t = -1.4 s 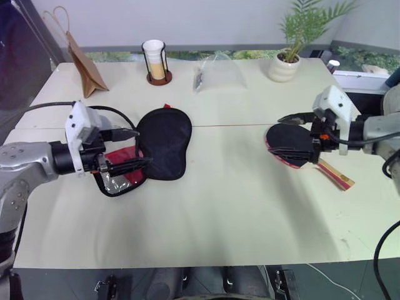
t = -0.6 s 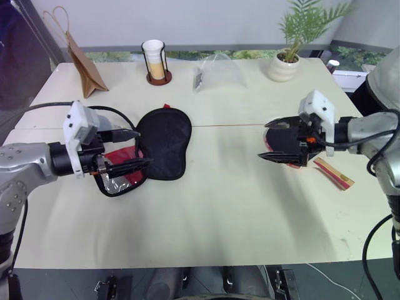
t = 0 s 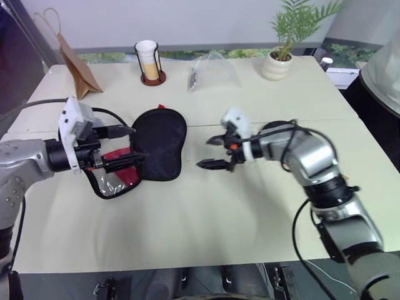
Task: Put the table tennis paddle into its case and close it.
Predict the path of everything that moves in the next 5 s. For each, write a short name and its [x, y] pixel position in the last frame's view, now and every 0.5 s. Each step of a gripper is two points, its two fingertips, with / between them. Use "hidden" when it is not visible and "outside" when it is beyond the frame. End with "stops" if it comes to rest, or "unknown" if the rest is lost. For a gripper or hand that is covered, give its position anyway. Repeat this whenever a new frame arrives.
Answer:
table tennis paddle: [296, 149] [291, 148] [287, 147] [286, 147] [288, 147] [289, 147] [292, 148] [291, 147] [289, 145] [244, 132] [222, 136]
black and red paddle case: [126, 151] [121, 153] [115, 155] [127, 158] [183, 165] [189, 166] [194, 167] stops
blue plush zipper charm: hidden hidden hidden hidden [139, 144] [145, 144] [151, 144] stops
left gripper: [136, 130]/[150, 155] [136, 132]/[148, 159] [135, 135]/[147, 162] [136, 136]/[148, 163] [144, 133]/[159, 159] [150, 134]/[164, 161] [160, 141]/[171, 167] [167, 142]/[177, 170] stops
right gripper: [206, 142]/[196, 164] [188, 147]/[181, 163] [171, 153]/[167, 162] [176, 160]/[175, 163] [238, 164]/[237, 167] [252, 154]/[245, 166] [295, 136]/[279, 155] [324, 154]/[308, 169] [319, 161]/[309, 169] [267, 155]/[262, 160] [243, 161]/[239, 165]

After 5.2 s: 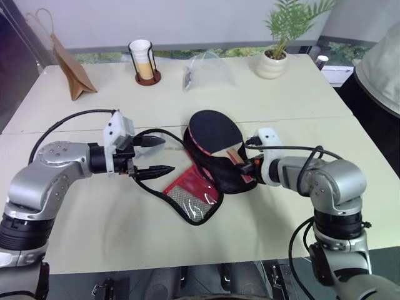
table tennis paddle: [219, 141] [218, 145] [217, 148] [219, 150] [223, 151] [221, 151] [221, 151] [220, 151] [223, 165] [226, 180] [224, 184]
black and red paddle case: [194, 167] [193, 167] [191, 167] [199, 164] [216, 154] [221, 156] [221, 156] [221, 156] [223, 171] [225, 186] [223, 191]
blue plush zipper charm: [151, 144] [149, 144] [148, 144] [151, 144] [154, 143] [152, 143] [152, 143] [152, 143] [159, 144] [166, 145] [167, 146]
left gripper: [166, 141]/[176, 168] [131, 146]/[143, 172] [97, 151]/[110, 175] [117, 147]/[128, 170] [186, 123]/[192, 148] [222, 135]/[226, 153] [190, 117]/[195, 144] [170, 135]/[176, 166] [172, 135]/[178, 167] [174, 135]/[181, 167] [174, 138]/[182, 169]
right gripper: [238, 164]/[234, 168] [240, 150]/[233, 162] [242, 135]/[232, 156] [253, 121]/[240, 147] [277, 106]/[261, 132] [282, 116]/[264, 138] [259, 152]/[245, 164] [248, 164]/[241, 171] [246, 185]/[240, 191] [243, 206]/[239, 212] [249, 197]/[243, 205]

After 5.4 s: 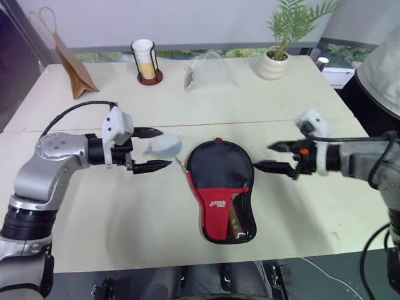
blue plush zipper charm: [167, 146] [167, 146] [168, 146] [176, 142] [215, 131] [257, 120] [266, 133] [262, 142] [259, 141] stops
left gripper: [164, 133]/[173, 162] [156, 131]/[166, 157] [166, 136]/[173, 160] [174, 142]/[177, 144] [214, 130]/[216, 132] [258, 121]/[259, 122] [254, 121]/[259, 128] [215, 96]/[226, 115] [217, 146]/[211, 170] [222, 168]/[225, 193] [225, 167]/[230, 190]
right gripper: [266, 147]/[252, 165] [211, 154]/[203, 176] [212, 155]/[205, 177] [216, 157]/[207, 178] [215, 162]/[206, 183] [214, 167]/[203, 188] [215, 167]/[205, 187] [219, 164]/[209, 184] [236, 136]/[224, 159] [269, 116]/[254, 139] [266, 130]/[252, 151]

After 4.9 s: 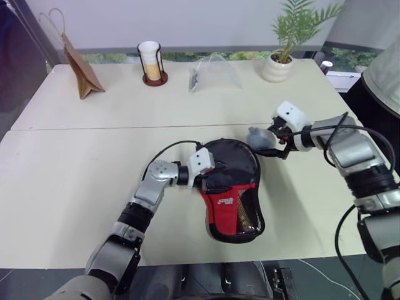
blue plush zipper charm: [261, 139] [260, 139] [258, 137] [258, 137] [264, 140] [276, 160] [285, 183] [282, 210] [291, 234] [309, 238] [296, 191]
left gripper: [227, 165]/[232, 188] [219, 175]/[221, 199] [229, 168]/[231, 191] [231, 166]/[233, 189] [231, 166]/[233, 189] [232, 167]/[233, 190] [233, 168]/[234, 191] [234, 168]/[234, 191] [235, 169]/[236, 193] stops
right gripper: [266, 130]/[252, 151] [266, 128]/[252, 150] [268, 128]/[255, 148] [265, 126]/[252, 145] [264, 139]/[259, 145] [274, 161]/[272, 163] [284, 185]/[281, 187] [281, 213]/[278, 215] [291, 238]/[288, 240] [309, 242]/[307, 244] [295, 193]/[292, 195]

